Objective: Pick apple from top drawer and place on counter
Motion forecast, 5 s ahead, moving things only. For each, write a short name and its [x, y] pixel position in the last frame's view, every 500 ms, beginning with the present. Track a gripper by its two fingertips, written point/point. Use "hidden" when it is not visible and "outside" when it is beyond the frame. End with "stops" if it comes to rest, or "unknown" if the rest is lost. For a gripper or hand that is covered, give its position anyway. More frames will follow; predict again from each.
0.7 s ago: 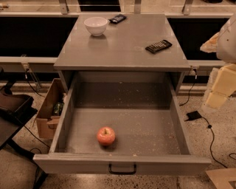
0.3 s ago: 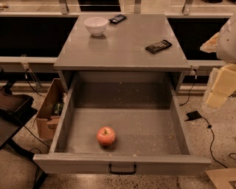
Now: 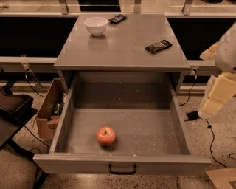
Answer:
robot gripper: [203, 116]/[201, 56] [186, 136]/[191, 81] [173, 141]/[184, 89] [165, 140]/[180, 90] [156, 144]/[171, 99] [146, 145]/[162, 104] [134, 146]/[148, 108] [121, 147]/[131, 110] [112, 148]/[119, 111] [106, 149]/[112, 113] [103, 147]/[106, 118]

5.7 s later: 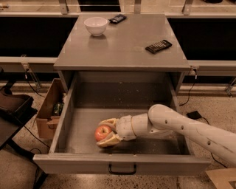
red apple: [104, 134] [103, 126] [103, 119] [102, 104] [101, 75] [101, 46] [102, 39] [106, 43] [107, 46] [108, 48] [108, 48]
robot gripper: [98, 144]/[100, 124] [97, 136]/[99, 116] [96, 128]/[98, 108] [95, 112]/[98, 93] [94, 81]/[98, 64] [92, 51]/[98, 35] [94, 42]/[100, 29] [97, 45]/[103, 34] [99, 48]/[104, 38] [100, 50]/[105, 40] [99, 51]/[105, 40]

